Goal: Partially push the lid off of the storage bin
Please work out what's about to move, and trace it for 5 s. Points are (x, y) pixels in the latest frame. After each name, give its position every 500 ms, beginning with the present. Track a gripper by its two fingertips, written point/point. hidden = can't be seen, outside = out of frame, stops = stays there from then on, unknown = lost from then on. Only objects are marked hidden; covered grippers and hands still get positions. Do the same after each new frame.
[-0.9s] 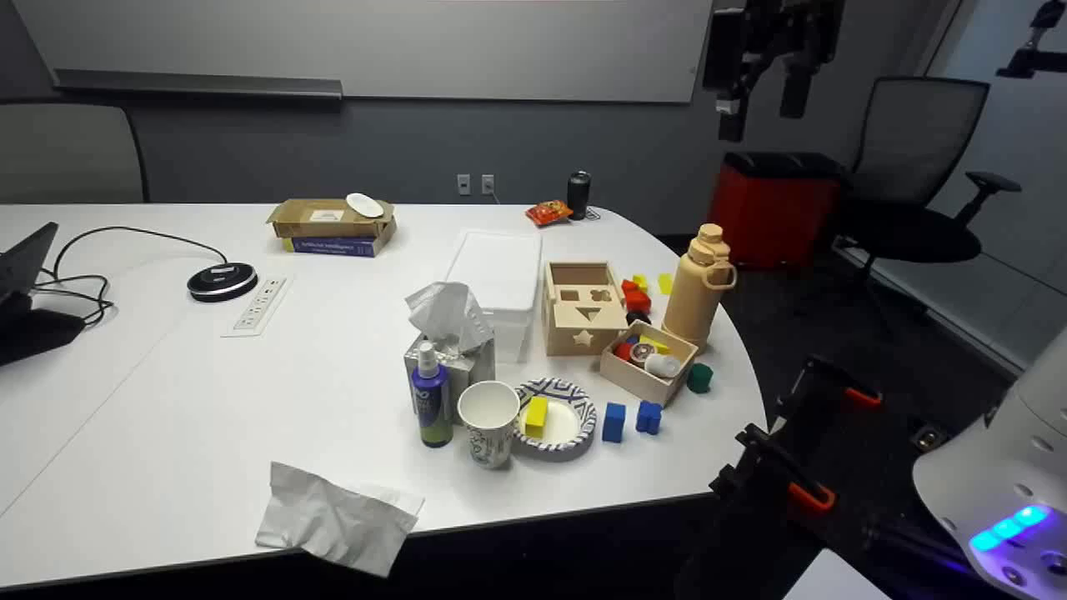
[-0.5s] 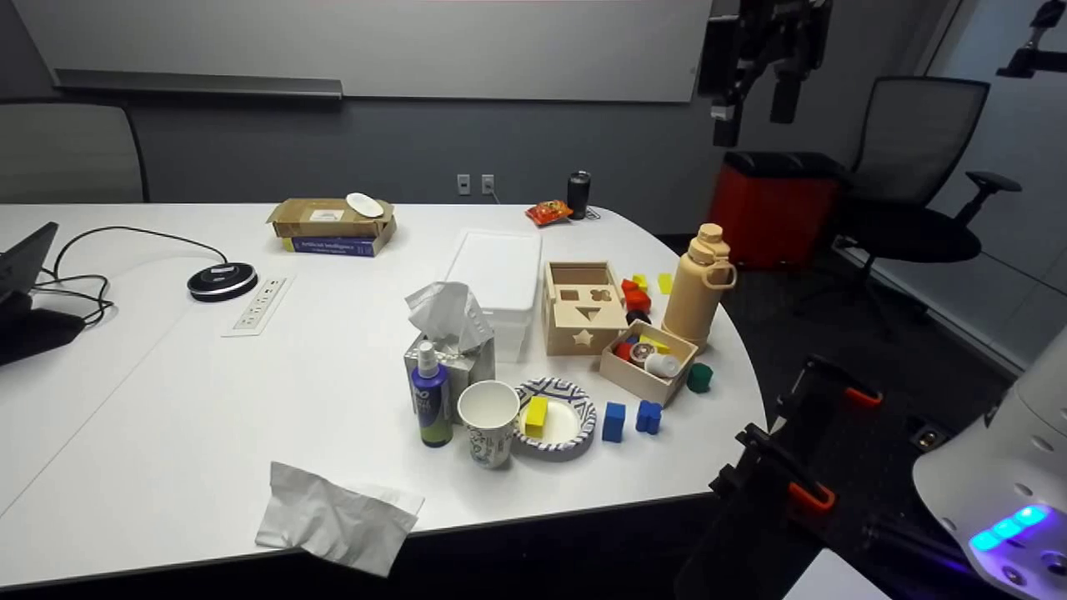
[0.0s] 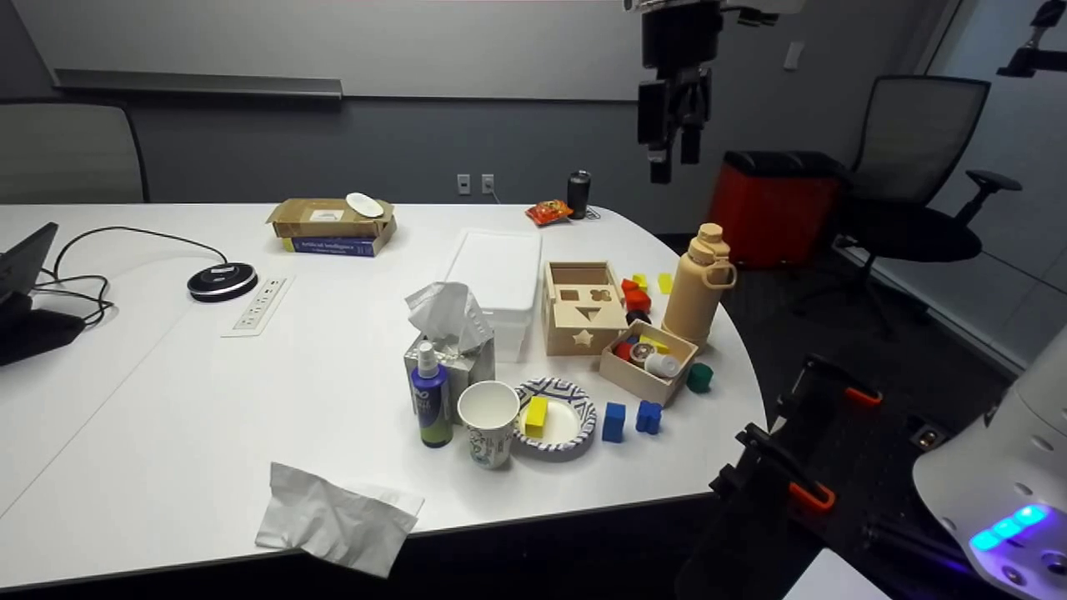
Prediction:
white storage bin lid: (493, 268) (493, 268) (493, 268) (493, 268) (493, 268) (493, 268) (493, 266) (493, 259) (491, 251) stops
gripper: (689, 164)/(662, 182) (601, 194)/(593, 210) (534, 228)/(527, 245) (493, 249)/(484, 270) (482, 268)/(474, 295) (495, 283)/(489, 315) (506, 280)/(500, 313) (522, 272)/(514, 305) (534, 261)/(524, 293) (542, 254)/(529, 285) (546, 252)/(529, 282)

